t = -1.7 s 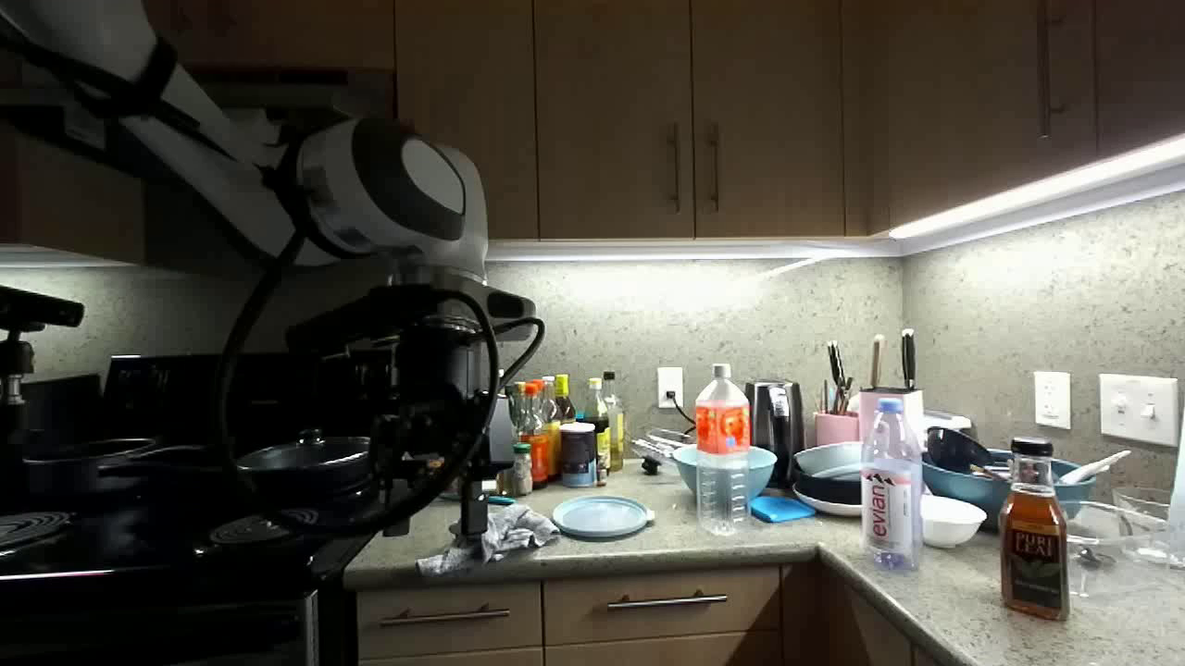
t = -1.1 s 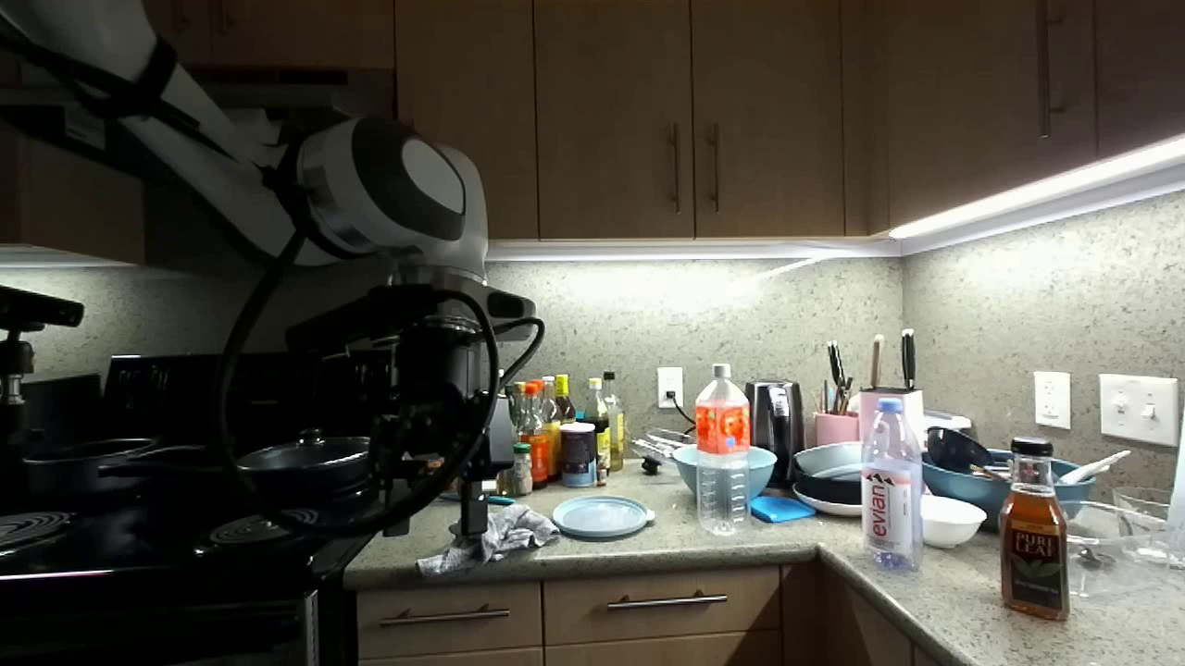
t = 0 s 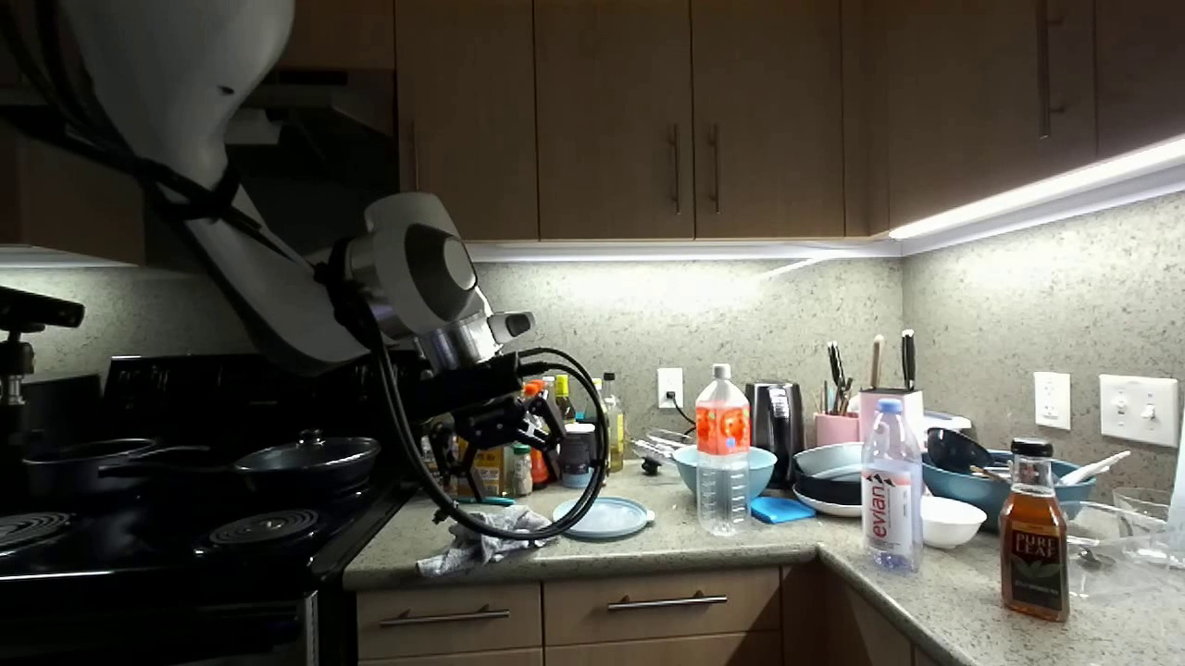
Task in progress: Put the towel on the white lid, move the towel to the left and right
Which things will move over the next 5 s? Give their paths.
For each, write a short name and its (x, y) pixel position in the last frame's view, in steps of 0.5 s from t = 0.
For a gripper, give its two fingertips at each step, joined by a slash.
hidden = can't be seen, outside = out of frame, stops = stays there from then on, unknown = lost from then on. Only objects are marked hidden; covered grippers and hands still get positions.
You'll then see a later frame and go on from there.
gripper: (554, 478)/(487, 497) (553, 475)/(487, 495) (523, 470)/(462, 485) (501, 485)/(445, 499) (500, 484)/(445, 499) (482, 503)/(430, 516) (488, 513)/(438, 528) (484, 505)/(446, 517) (489, 504)/(441, 519) (512, 500)/(462, 518) (510, 504)/(460, 521)

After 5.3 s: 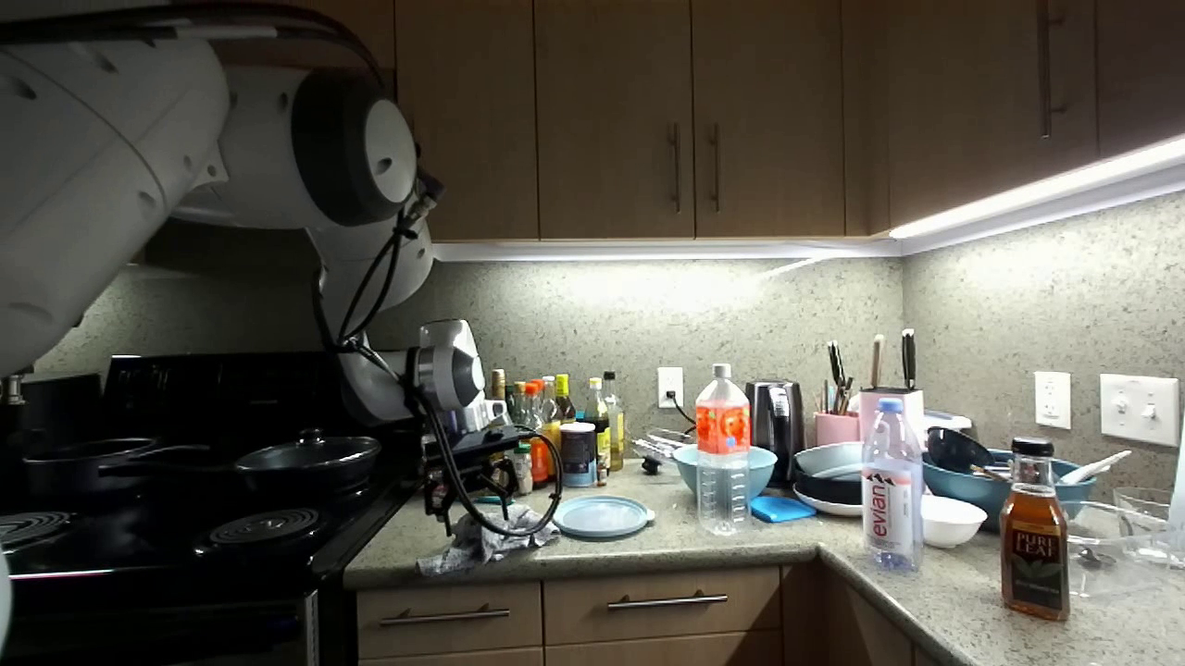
grey and white towel: (494, 537) (498, 535) (512, 527) (535, 505) (549, 482) (559, 486) (553, 506) (564, 504) (582, 498) stops
gripper: (505, 519)/(454, 534) (491, 524)/(461, 532) (500, 508)/(495, 510) (521, 456)/(517, 459) (549, 419)/(546, 423) (548, 431)/(545, 436) (528, 493)/(524, 496) (548, 492)/(543, 495) (572, 463)/(568, 466) (582, 477)/(577, 480) (566, 511)/(561, 513)

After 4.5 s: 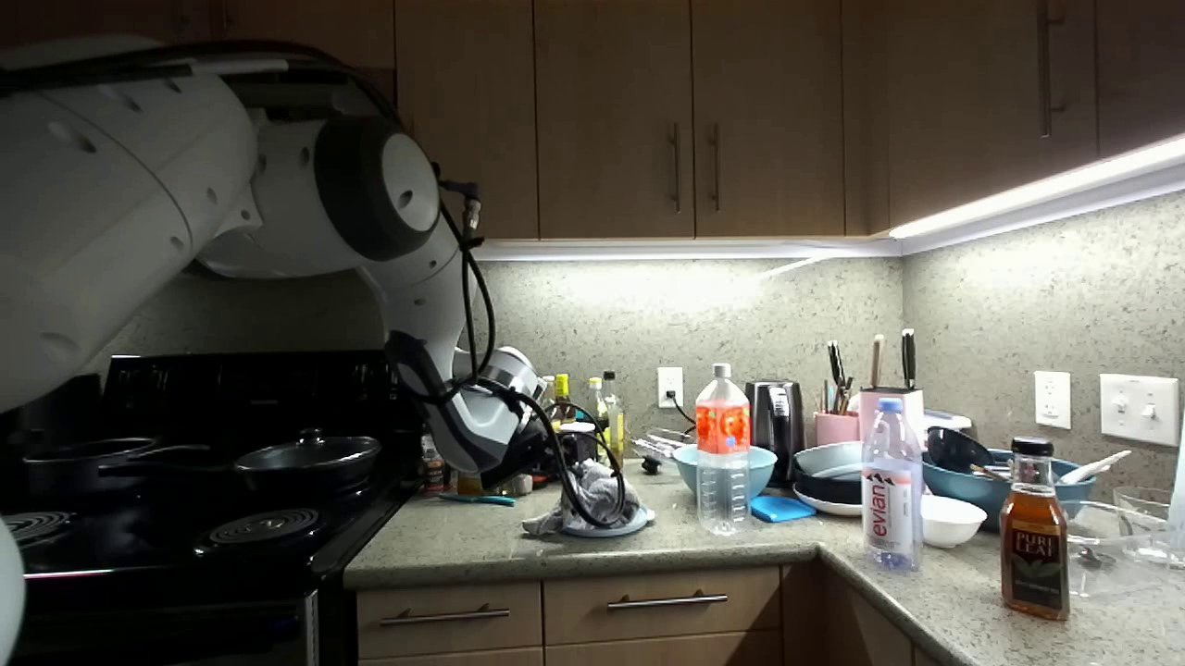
grey and white towel: (589, 503) (585, 505) (582, 507) (585, 507) (588, 507) (579, 506) (565, 505) (574, 510) (555, 508) (531, 507) (528, 507)
round bluish-white lid: (602, 516) (600, 516) (598, 516) (596, 517) (595, 518) (582, 517) (564, 517) (571, 521) (551, 520) (527, 518) (523, 518)
gripper: (582, 474)/(577, 477) (567, 512)/(562, 514) (569, 482)/(565, 484) (599, 475)/(595, 477) (595, 508)/(591, 510) (546, 506)/(541, 507) (530, 512)/(525, 513) (560, 517)/(556, 520) (540, 518)/(535, 520) (509, 517)/(504, 518) (506, 521)/(501, 521)

